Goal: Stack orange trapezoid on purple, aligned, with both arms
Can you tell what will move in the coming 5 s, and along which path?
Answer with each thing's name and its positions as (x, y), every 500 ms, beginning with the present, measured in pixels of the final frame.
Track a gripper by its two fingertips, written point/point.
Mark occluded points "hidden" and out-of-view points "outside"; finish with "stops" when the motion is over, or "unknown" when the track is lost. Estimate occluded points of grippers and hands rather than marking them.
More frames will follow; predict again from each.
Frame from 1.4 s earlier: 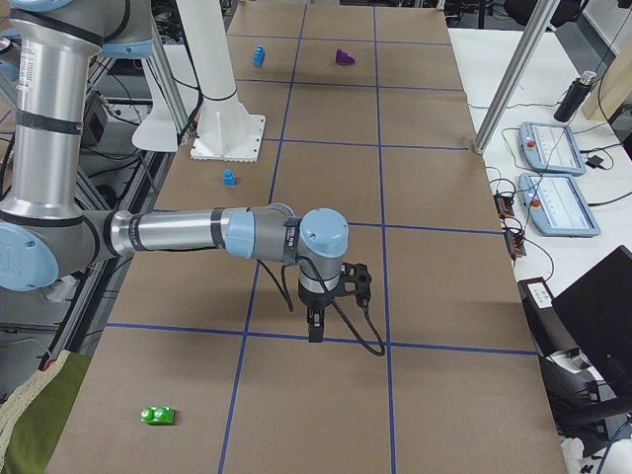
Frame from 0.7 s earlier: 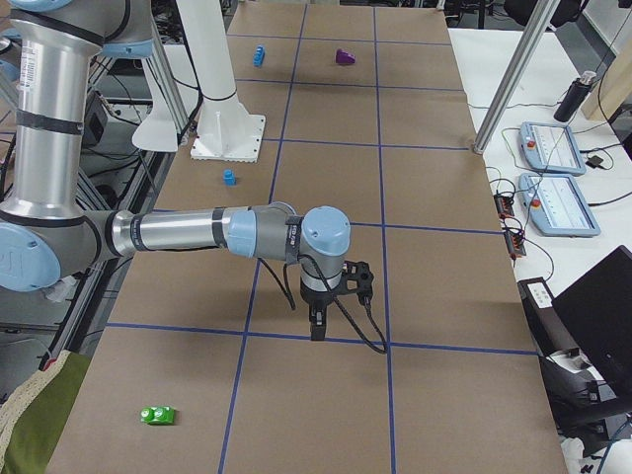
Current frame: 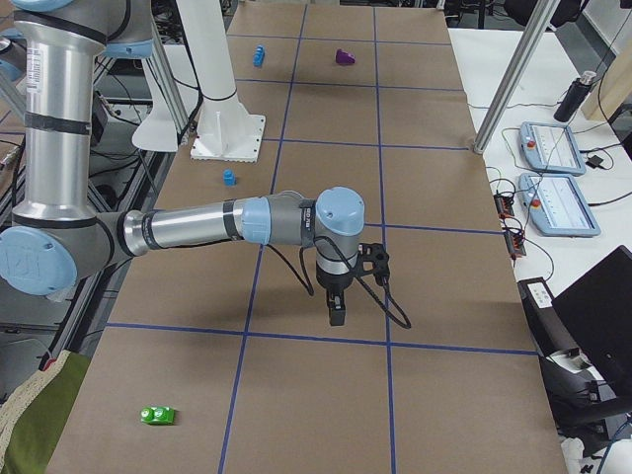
purple trapezoid block: (345, 58) (345, 58) (345, 58) (345, 58) (345, 58) (345, 58) (345, 58) (345, 58) (348, 56) (346, 65) (336, 94)
robot's left gripper: outside outside (361, 4)/(355, 11) (353, 27)/(350, 35) (347, 40)/(344, 49) (344, 49)/(341, 58) (343, 55)/(341, 60) (343, 56)/(342, 60) (345, 54)/(344, 58) (350, 58)/(349, 62) (333, 93)/(332, 98)
robot's right gripper: (331, 287)/(335, 321) (354, 269)/(365, 301) (361, 266)/(374, 296) (354, 277)/(369, 307) (353, 278)/(367, 309) (352, 278)/(367, 309) (352, 278)/(367, 309) (352, 278)/(367, 309) (350, 271)/(365, 302) (348, 259)/(363, 290) (348, 256)/(363, 287)

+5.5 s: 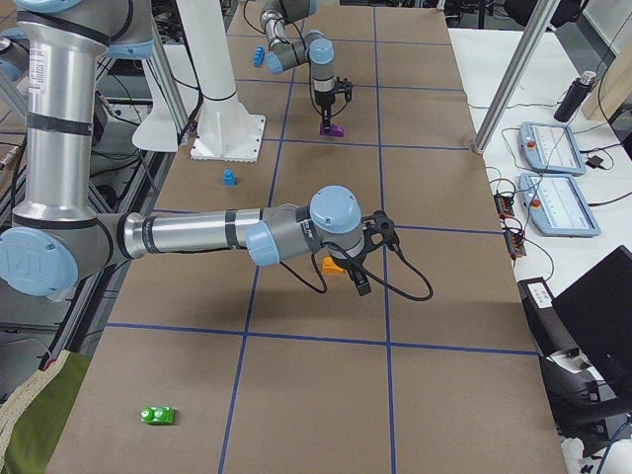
robot's left gripper: (329, 126)/(329, 132) (331, 134)/(330, 139) (330, 134)/(330, 140) (332, 137)/(331, 142) (332, 137)/(331, 143) (332, 137)/(332, 142) (333, 137)/(332, 142) (333, 131)/(331, 143) (336, 103)/(332, 115) (343, 48)/(335, 59) (365, 6)/(353, 15)
robot's right gripper: (348, 256)/(362, 287) (348, 255)/(362, 286) (348, 255)/(362, 286) (348, 255)/(362, 286) (348, 255)/(362, 286) (348, 255)/(362, 286) (348, 255)/(362, 286) (348, 255)/(362, 286) (349, 247)/(359, 278) (343, 224)/(348, 252) (332, 230)/(333, 256)

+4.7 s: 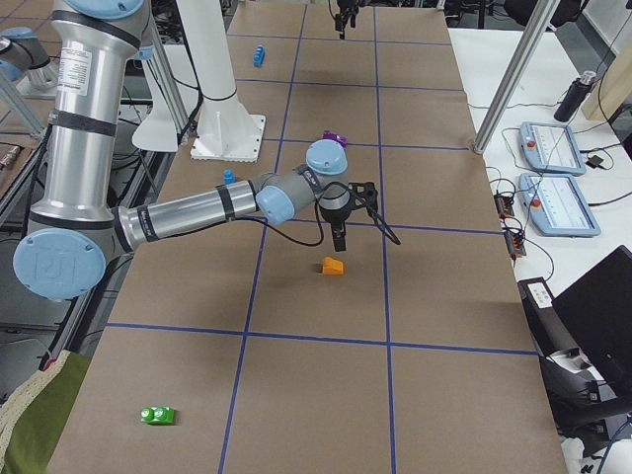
orange trapezoid block: (332, 267) (332, 267) (332, 266) (333, 263) (335, 260) (338, 244) (344, 194) (346, 154) (338, 129) (334, 124) (331, 127)
robot's left gripper: (353, 28)/(343, 38) outside/(356, 6) outside/(356, 4) outside/(354, 5) outside/(354, 5) outside/(355, 1) outside outside stops
robot's right gripper: (339, 222)/(341, 249) (330, 240)/(330, 266) (328, 253)/(327, 274) (330, 253)/(330, 269) (331, 259)/(331, 268) (336, 244)/(337, 253) (348, 195)/(348, 203) (342, 140)/(341, 146) (336, 119)/(334, 125) (333, 120)/(331, 126) (329, 124)/(328, 130)

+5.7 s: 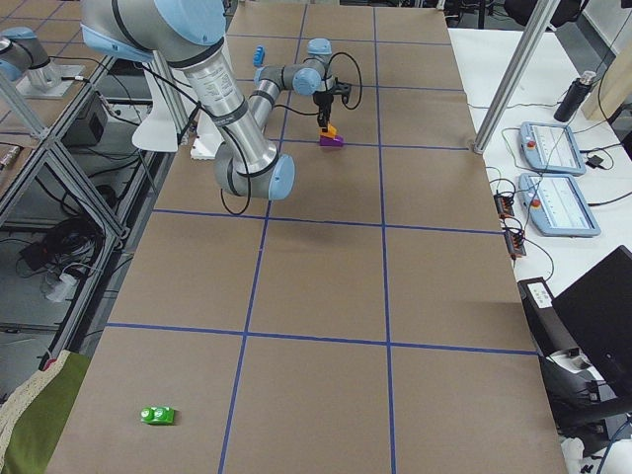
robot's right gripper: (327, 128)/(325, 133) (325, 128)/(324, 133) (324, 129)/(324, 134) (324, 130)/(323, 135) (323, 129)/(323, 134) (322, 130)/(322, 135) (321, 129)/(322, 135) (321, 124)/(321, 137) (327, 115)/(328, 130) (350, 121)/(352, 138) (369, 164)/(378, 183)

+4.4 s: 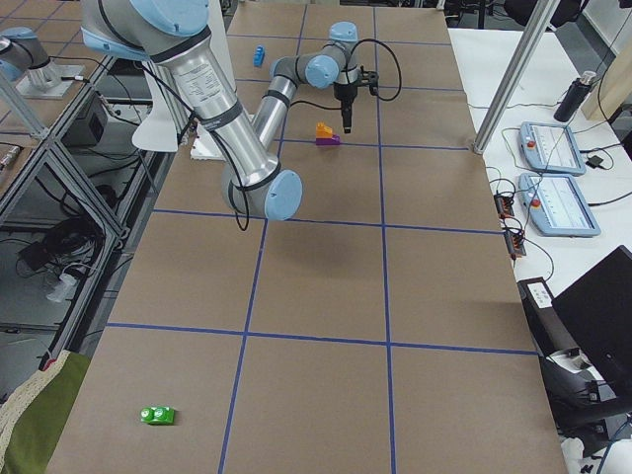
robot's right gripper: (347, 118)/(348, 135) (368, 157)/(375, 175) (362, 229)/(372, 255) (337, 269)/(342, 301) (330, 283)/(331, 317) (327, 288)/(327, 322) stops

